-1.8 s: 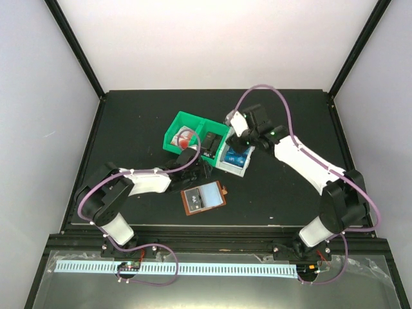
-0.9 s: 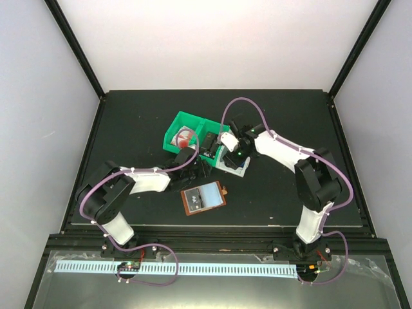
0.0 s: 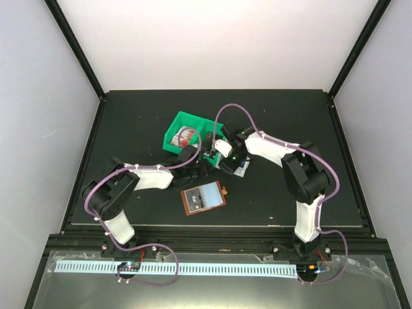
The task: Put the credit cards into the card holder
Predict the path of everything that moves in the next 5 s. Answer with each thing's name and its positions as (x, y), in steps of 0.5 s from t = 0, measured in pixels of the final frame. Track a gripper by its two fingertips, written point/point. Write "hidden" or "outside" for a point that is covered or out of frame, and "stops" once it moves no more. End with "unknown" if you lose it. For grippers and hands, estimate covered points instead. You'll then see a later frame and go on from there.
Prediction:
right gripper: (221, 167)/(230, 173) (220, 167)/(230, 173) (221, 167)/(230, 173) (221, 167)/(231, 173) (222, 168)/(231, 173) (222, 168)/(232, 174) (223, 169)/(232, 174) (224, 168)/(234, 174) (225, 167)/(234, 173) (226, 164)/(235, 171) (227, 160)/(236, 167)

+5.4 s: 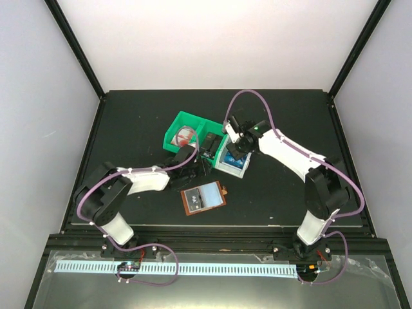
blue credit card: (234, 158) (225, 151) (218, 162) (216, 168) (212, 174) (209, 176) (198, 191) (194, 199) stops
left gripper: (212, 164)/(210, 172) (205, 157)/(203, 165) (205, 167)/(204, 175) (206, 170)/(205, 178) (207, 171)/(206, 176) (206, 173)/(205, 176) (196, 188)/(195, 190) (194, 196)/(193, 199) stops
right gripper: (230, 153)/(237, 159) (226, 149)/(227, 153) (222, 161)/(223, 163) (220, 167)/(220, 169) (216, 171)/(217, 173) (214, 171)/(217, 180) (215, 183)/(219, 192) (213, 191)/(222, 209) (209, 191)/(220, 210) stops

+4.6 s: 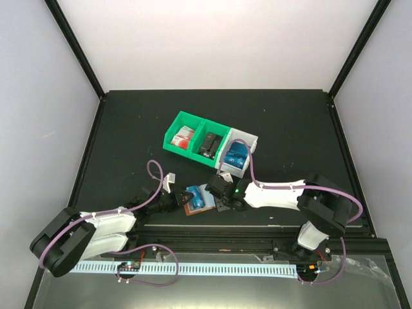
blue credit card: (195, 198) (197, 198) (199, 198) (201, 198) (203, 198) (203, 197) (206, 197) (207, 197) (204, 198) hidden hidden
left gripper: (194, 194)/(193, 197) (196, 195)/(195, 197) (197, 195)/(197, 198) (199, 196)/(199, 198) (201, 195)/(200, 198) (201, 194)/(201, 197) (206, 194)/(205, 197) (207, 193)/(207, 197) (201, 191)/(200, 198) (191, 198)/(190, 204) (187, 200)/(186, 207)
right gripper: (208, 191)/(218, 210) (208, 191)/(218, 210) (208, 191)/(218, 210) (208, 191)/(218, 210) (209, 191)/(218, 210) (209, 191)/(218, 210) (210, 191)/(219, 210) (212, 191)/(220, 209) (209, 192)/(218, 209) (187, 196)/(194, 209) (177, 199)/(182, 208)

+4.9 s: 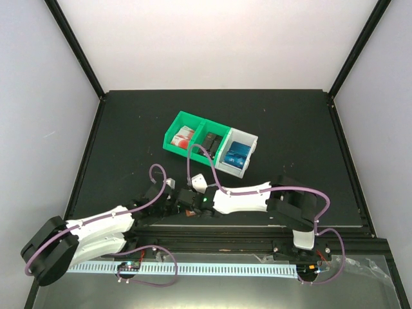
brown leather card holder: (205, 200) (207, 198) (208, 198) (208, 197) (207, 195) (206, 193) (205, 190) (206, 190) stops
left gripper: (187, 200)/(186, 207) (185, 200)/(184, 208) (184, 200)/(183, 208) (191, 198)/(190, 203) (196, 196)/(195, 199) (196, 194)/(196, 198) (195, 190)/(195, 195) (203, 191)/(203, 195) (210, 189)/(209, 192) stops
right gripper: (177, 199)/(182, 209) (179, 197)/(184, 206) (196, 191)/(202, 204) (205, 189)/(213, 204) (211, 188)/(216, 202) (212, 187)/(215, 201) (210, 188)/(213, 201) (209, 189)/(213, 203) (213, 190)/(216, 204) (213, 184)/(217, 198) (214, 182)/(221, 197)

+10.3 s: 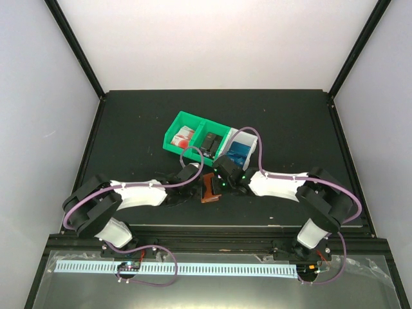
brown leather card holder: (209, 189) (209, 189) (209, 189) (209, 189) (209, 189) (208, 189) (206, 190) (204, 190) (198, 191) stops
left gripper: (205, 184)/(205, 192) (205, 184)/(204, 192) (205, 184)/(204, 192) (204, 184)/(203, 192) (204, 184)/(203, 192) (203, 185)/(202, 192) (198, 190)/(198, 196) (195, 189)/(195, 196) (191, 188)/(192, 191) (156, 179)/(166, 182) (121, 170)/(140, 173)
right gripper: (212, 180)/(214, 194) (210, 179)/(213, 193) (209, 178)/(211, 192) (207, 178)/(210, 192) (206, 178)/(209, 191) (206, 178)/(209, 191) (209, 179)/(214, 190) (210, 185)/(214, 197) (210, 190)/(214, 196) (246, 179)/(257, 184) (282, 168)/(300, 172)

